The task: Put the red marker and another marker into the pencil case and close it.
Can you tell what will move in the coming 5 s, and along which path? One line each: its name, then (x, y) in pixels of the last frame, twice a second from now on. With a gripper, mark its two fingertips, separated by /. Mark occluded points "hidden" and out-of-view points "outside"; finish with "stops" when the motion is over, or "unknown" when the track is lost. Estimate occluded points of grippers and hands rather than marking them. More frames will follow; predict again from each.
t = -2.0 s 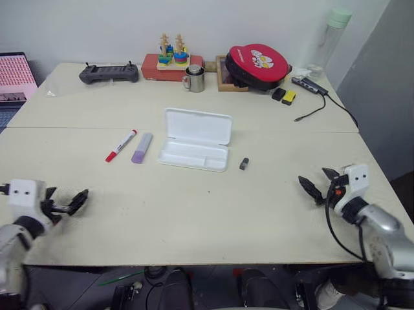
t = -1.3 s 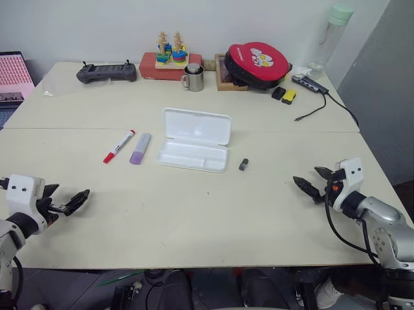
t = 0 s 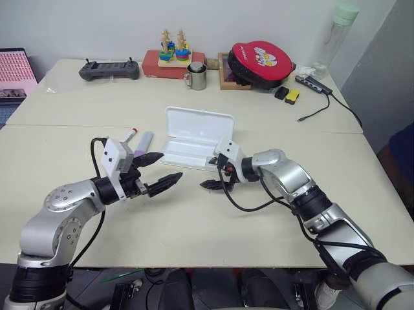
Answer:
white pencil case: (195, 139) (198, 139) (195, 149) (192, 158) (190, 166) stops
red marker: (120, 146) (120, 146) (120, 146) (120, 146) (120, 146) (120, 146) (123, 143) (116, 141) (146, 42) (196, 154) (191, 177)
left gripper: (164, 154)/(183, 173) (158, 156)/(178, 173) (145, 151)/(166, 166) (131, 147)/(154, 159) (105, 133)/(131, 139) (99, 143)/(125, 145) (106, 149)/(127, 152) (111, 150)/(116, 151) (136, 68)/(145, 72) (183, 155)/(186, 162) (178, 156)/(183, 170)
right gripper: (208, 162)/(199, 184) (208, 165)/(203, 176) (205, 169)/(201, 183) (202, 173)/(198, 189) (196, 158)/(190, 181) (204, 125)/(189, 151) (210, 116)/(192, 141) (210, 116)/(193, 141) (223, 105)/(208, 133) (251, 125)/(237, 153) (243, 136)/(230, 165)

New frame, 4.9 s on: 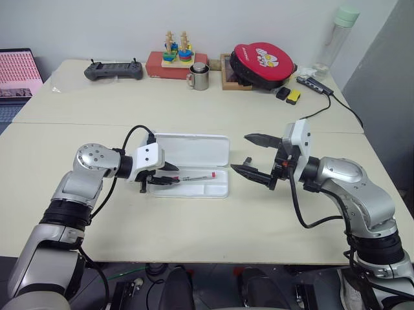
purple highlighter: (146, 145) (146, 145) (146, 145) (147, 145) (147, 145) (141, 95) (174, 153) (175, 182) stops
left gripper: (179, 169)/(180, 181) (173, 104)/(191, 126) (112, 105)/(139, 106) (128, 136)/(151, 139) (139, 148)/(152, 151) (133, 107)/(146, 107) (164, 153)/(170, 163) (165, 175)/(167, 189) (173, 169)/(174, 194) (190, 148)/(196, 174) (197, 133)/(208, 157)
right gripper: (244, 136)/(230, 165) (241, 133)/(226, 161) (229, 123)/(214, 152) (224, 122)/(210, 152) (223, 122)/(208, 152) (229, 114)/(215, 145) (234, 124)/(221, 156) (231, 142)/(219, 173) (232, 143)/(219, 172) (243, 146)/(230, 165) (249, 154)/(242, 165)

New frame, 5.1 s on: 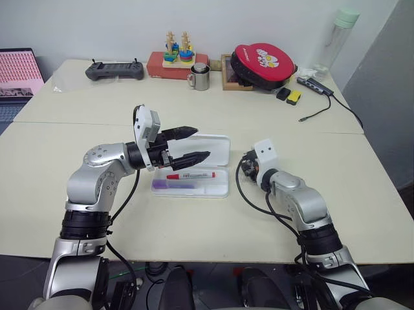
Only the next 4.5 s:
white pencil case: (190, 166) (190, 166) (190, 166) (190, 166) (190, 166) (189, 167) (188, 169) (188, 181) stops
small dark gray eraser: (247, 163) (232, 164) (215, 174) (215, 184) (217, 189) (217, 189) (217, 189) hidden hidden hidden
left gripper: (198, 130)/(210, 153) (189, 141)/(199, 166) (178, 158)/(184, 185) (180, 160)/(186, 187) (171, 141)/(183, 163) (148, 129)/(163, 147) (131, 127)/(147, 140) (146, 153)/(160, 173) (142, 151)/(158, 168) (99, 151)/(125, 159)
right gripper: (250, 156)/(244, 165) (232, 158)/(227, 166) (212, 169)/(209, 176) (210, 178)/(207, 184) (213, 156)/(198, 178) (207, 135)/(198, 149) (203, 134)/(201, 137) (202, 169)/(201, 172) (202, 174)/(201, 178) (267, 151)/(255, 160)

